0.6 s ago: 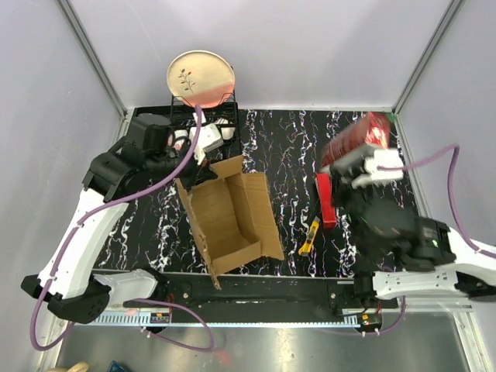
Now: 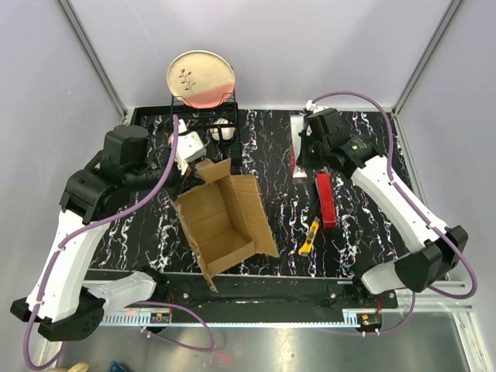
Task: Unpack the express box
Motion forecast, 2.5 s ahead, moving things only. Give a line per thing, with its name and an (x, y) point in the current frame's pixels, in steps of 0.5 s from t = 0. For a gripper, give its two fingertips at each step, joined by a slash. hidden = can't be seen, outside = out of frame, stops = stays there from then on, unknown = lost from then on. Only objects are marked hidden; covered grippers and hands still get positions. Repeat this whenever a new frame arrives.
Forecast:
open brown cardboard box: (222, 222) (220, 224) (219, 219) (215, 211) (215, 211) (219, 216)
red and silver 3D toothpaste box: (298, 147) (296, 234) (285, 241) stops
robot's left gripper: (205, 180)/(206, 180) (209, 184)/(209, 184) (209, 177)/(215, 186) (203, 167)/(214, 179) (183, 183)/(198, 197) (185, 165)/(204, 185)
robot's right gripper: (301, 162)/(301, 162) (303, 200)/(303, 200) (295, 183)/(320, 183) (302, 182)/(328, 182) (301, 179)/(328, 180) (298, 177)/(324, 178)

